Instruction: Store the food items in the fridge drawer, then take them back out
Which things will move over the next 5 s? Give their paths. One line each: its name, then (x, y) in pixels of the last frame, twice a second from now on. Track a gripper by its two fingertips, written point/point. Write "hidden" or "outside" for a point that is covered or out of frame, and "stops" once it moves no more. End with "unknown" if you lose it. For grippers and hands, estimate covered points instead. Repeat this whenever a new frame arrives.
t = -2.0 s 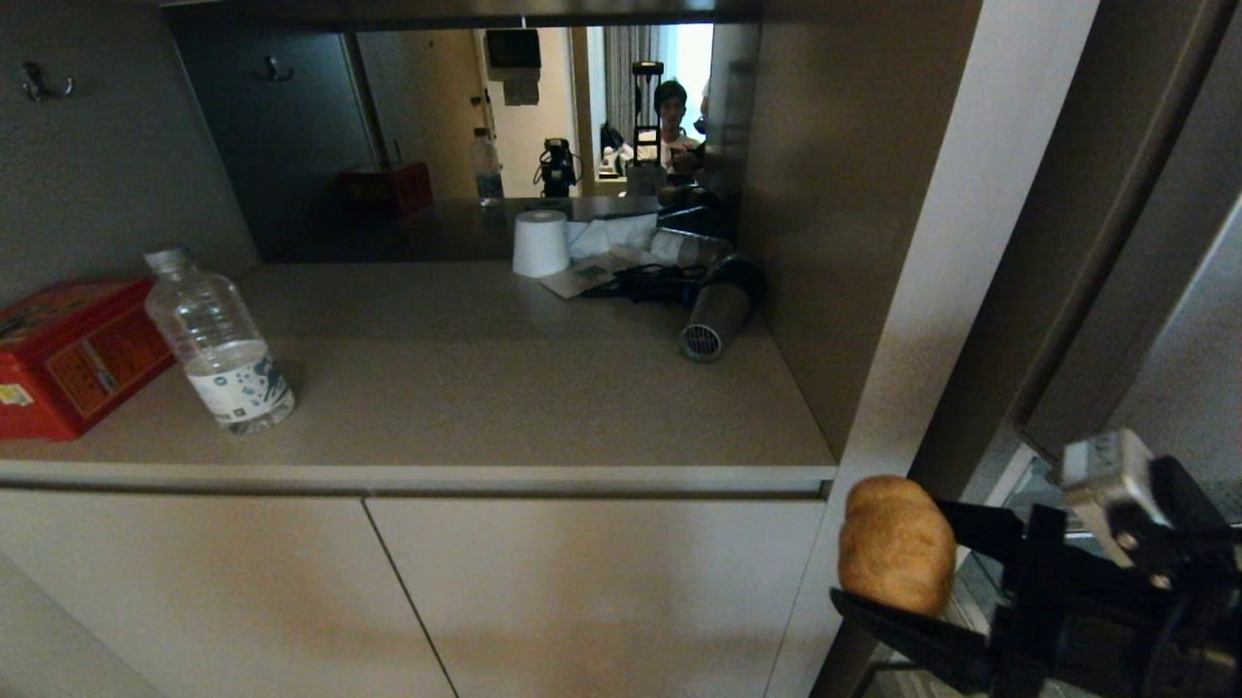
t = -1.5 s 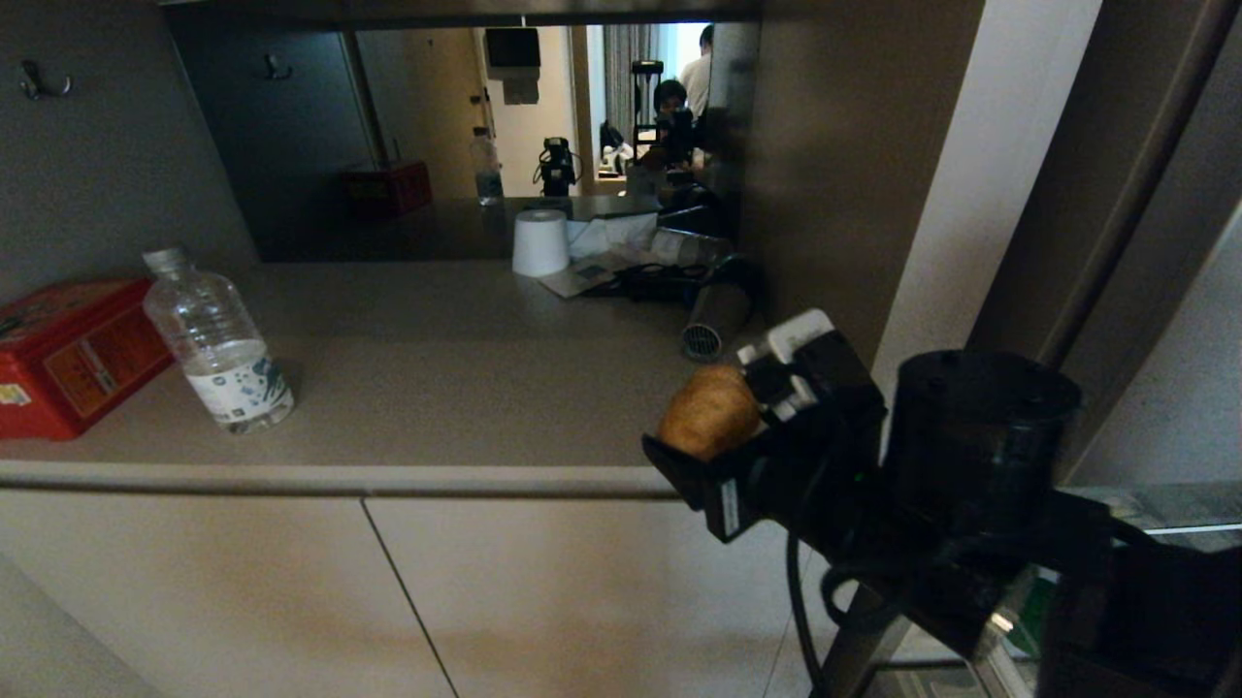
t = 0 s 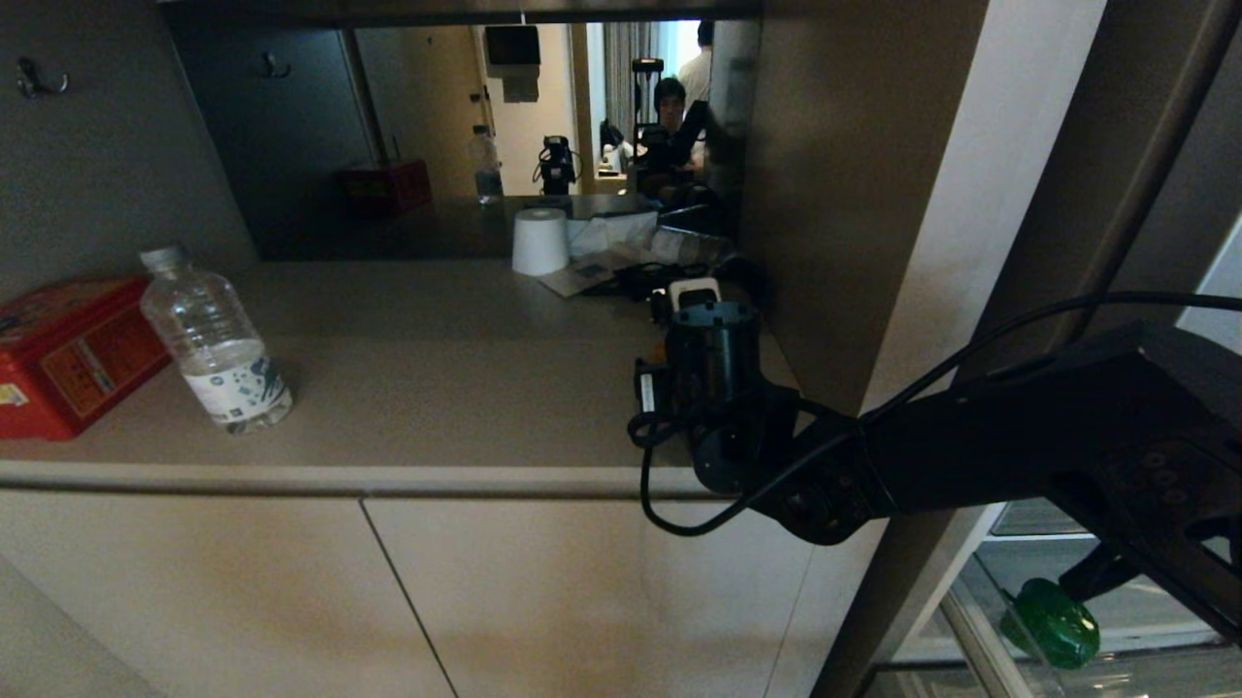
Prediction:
right gripper: (639, 363)/(712, 351) (640, 362)/(728, 352) (640, 360)/(742, 352) (640, 356)/(748, 348) (640, 361)/(761, 351) (797, 521)/(940, 482) (969, 589)/(1109, 544) (1120, 628)/(1240, 581) (1149, 638)/(1238, 588) (1120, 648)/(1212, 589) (1063, 632)/(1141, 580)

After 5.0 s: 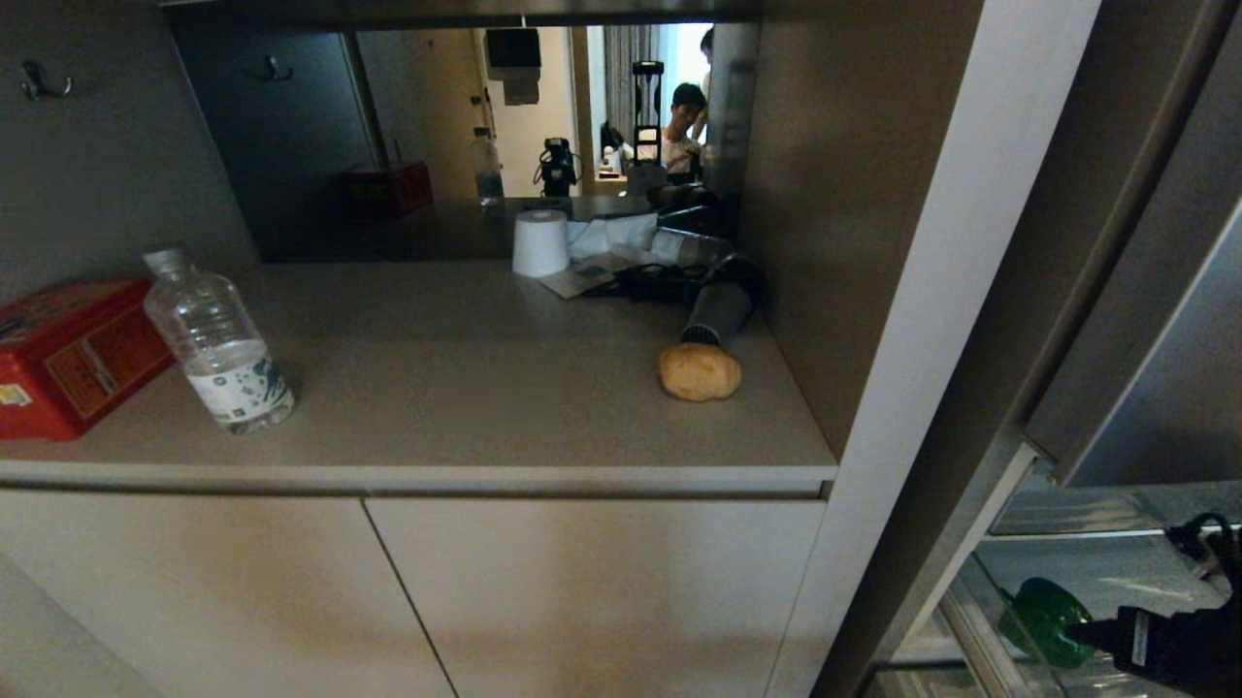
green bell pepper: (1050, 622) (1050, 622) (1050, 622) (1050, 622) (1059, 626) (1086, 635) (1113, 642) (1111, 640) (1108, 636) (1106, 631) (1099, 616)
right gripper: (1063, 632)/(1141, 580) (1038, 616)/(1114, 576) (1013, 599)/(1087, 572) (1007, 593)/(1082, 575) (1021, 602)/(1086, 586) (1059, 615)/(1109, 602) (1091, 624)/(1140, 611) (1088, 624)/(1137, 609) (1084, 636)/(1135, 614) (1088, 655)/(1146, 618) (1099, 654)/(1166, 615)

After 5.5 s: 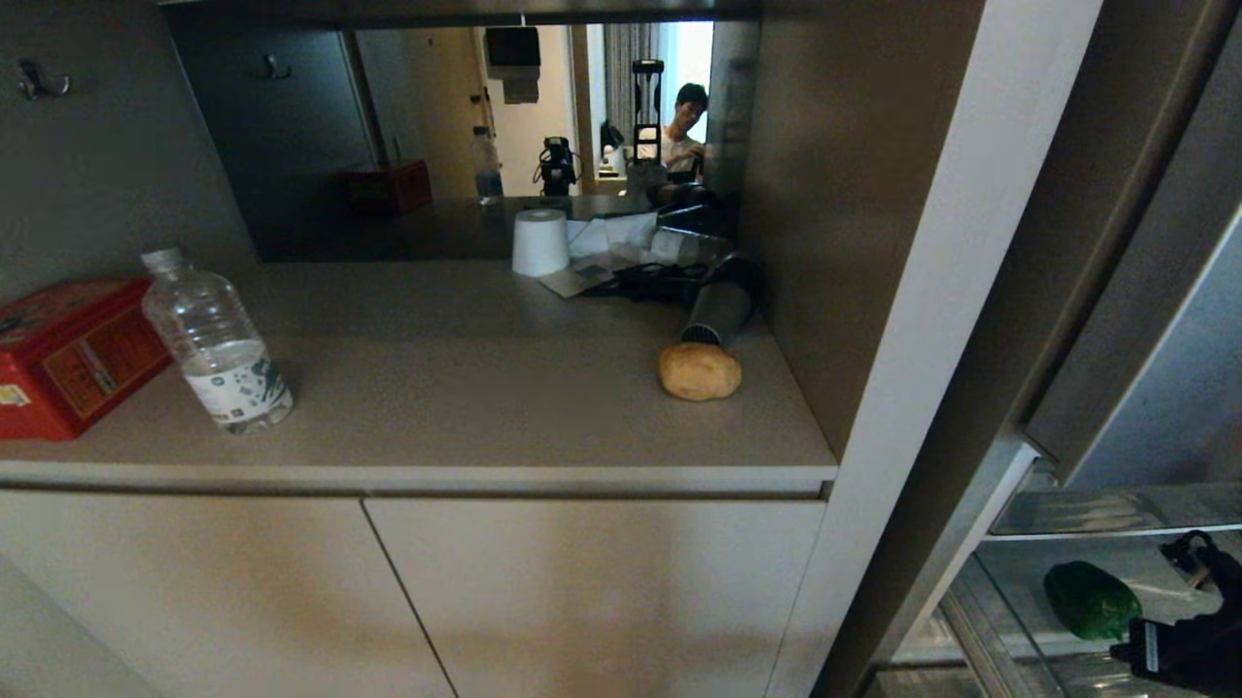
green bell pepper: (1093, 601) (1093, 601) (1091, 600) (1089, 599) (1090, 600) (1094, 608) (1122, 632) (1156, 633) (1194, 658) (1185, 647) (1177, 630)
right gripper: (1110, 653)/(1184, 613) (1090, 606)/(1158, 578) (1076, 590)/(1136, 573) (1073, 593)/(1121, 577) (1073, 599)/(1115, 581) (1075, 607)/(1119, 588) (1097, 628)/(1148, 610) (1130, 640)/(1183, 618) (1174, 677)/(1230, 648) (1165, 683)/(1227, 644) (1144, 681)/(1223, 627)

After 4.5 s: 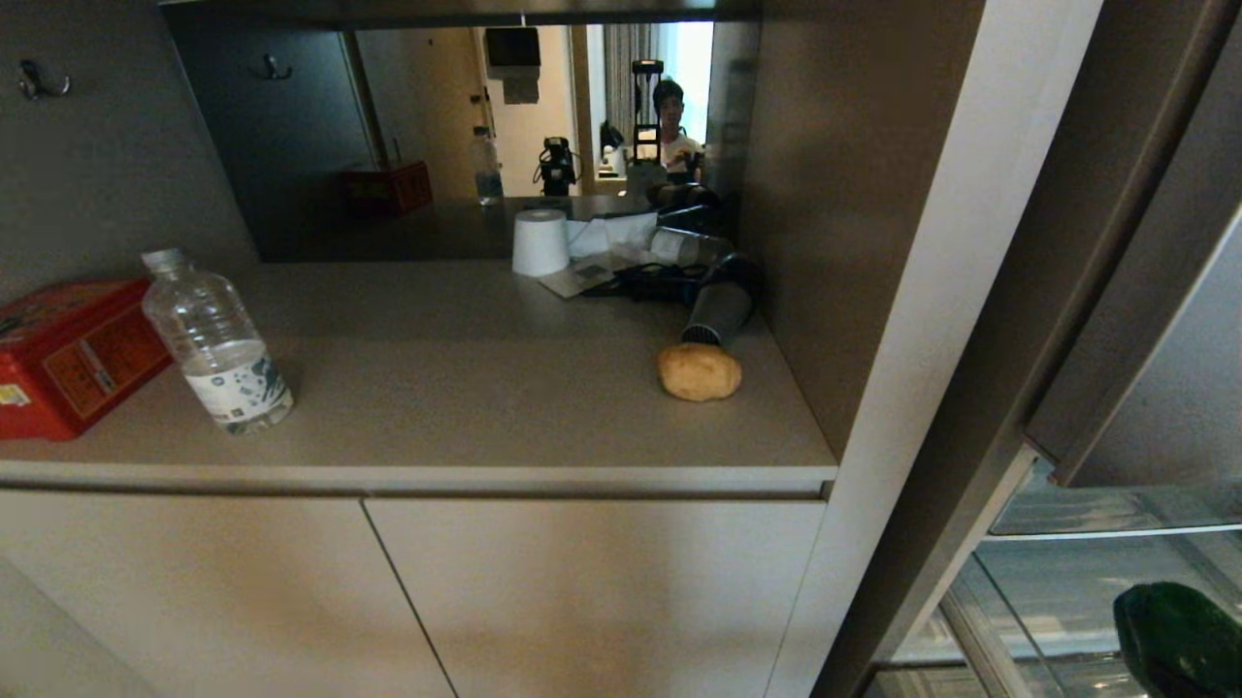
green bell pepper: (1184, 646) (1177, 629) (1039, 579) (892, 526) (739, 451) (639, 364) (606, 343) (602, 347) (603, 354) stops
right gripper: (1164, 683)/(1226, 644) (1143, 681)/(1223, 626) (1009, 630)/(1087, 568) (867, 577)/(941, 508) (715, 496)/(788, 432) (603, 394)/(675, 358) (574, 367)/(639, 339) (571, 371)/(635, 343) (571, 379)/(636, 350) (565, 373)/(646, 342) (604, 402)/(669, 376)

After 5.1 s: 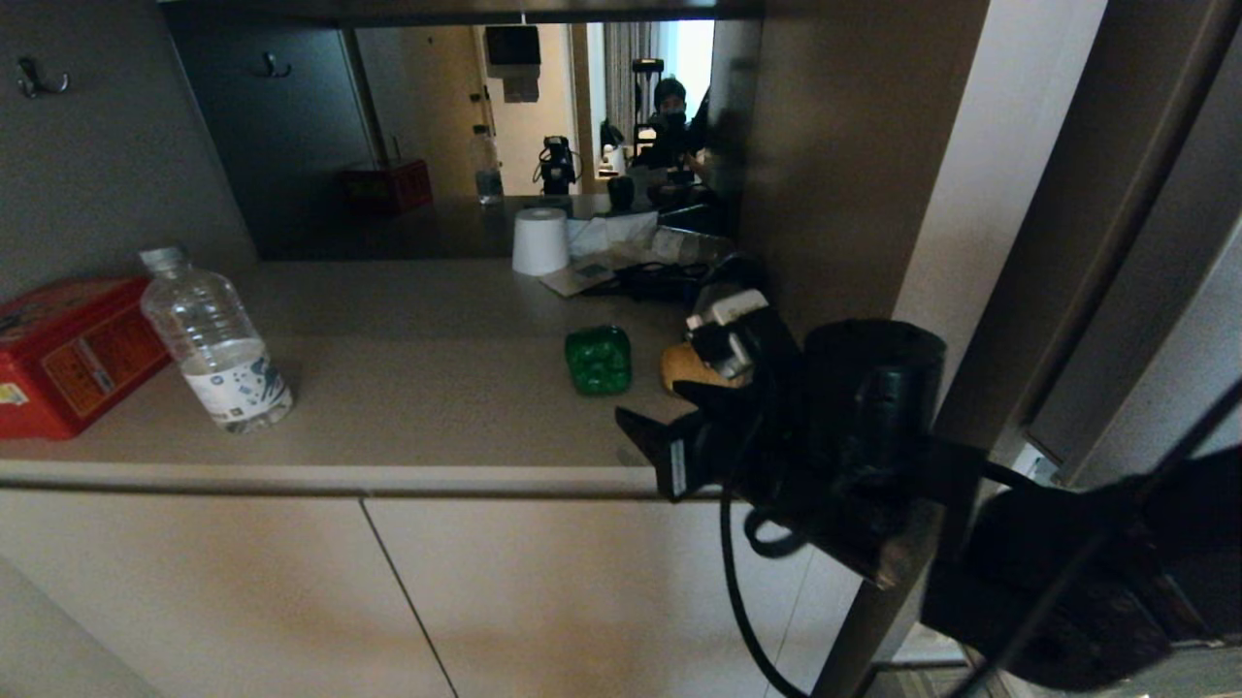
brown potato: (699, 372) (699, 372) (699, 372) (699, 372) (685, 374) (582, 384) (478, 395) (396, 403) stops
green bell pepper: (598, 361) (598, 361) (598, 361) (598, 361) (583, 363) (469, 383) (355, 403) (264, 419) stops
clear plastic fridge drawer: (1145, 663) (1145, 663) (1145, 663) (1145, 663) (1133, 659) (1046, 625) (959, 591) (889, 564) stops
right gripper: (615, 411)/(675, 386) (848, 606)/(988, 556) (1108, 644)/(1240, 601) outside outside outside outside outside outside (1118, 662)/(1135, 653) (1063, 611)/(1075, 603)

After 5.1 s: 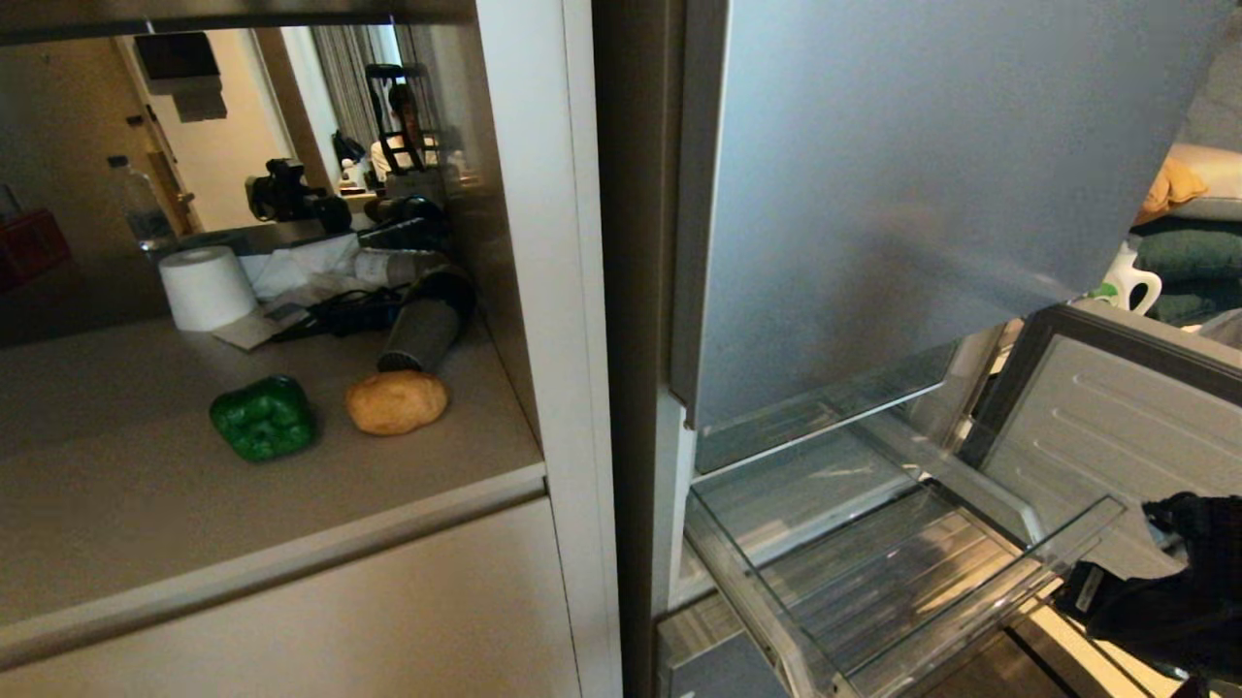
clear plastic fridge drawer: (889, 564) (865, 540) (825, 496) (807, 479) (807, 479) (807, 478) (798, 467) stops
right gripper: (1048, 597)/(1060, 589) (988, 547)/(1000, 539) (910, 487)/(920, 481) (869, 466)/(879, 460) (875, 477)/(885, 471) (872, 460)/(882, 455) (858, 446)/(867, 440) (938, 460)/(948, 455) (1030, 479)/(1040, 473) outside outside

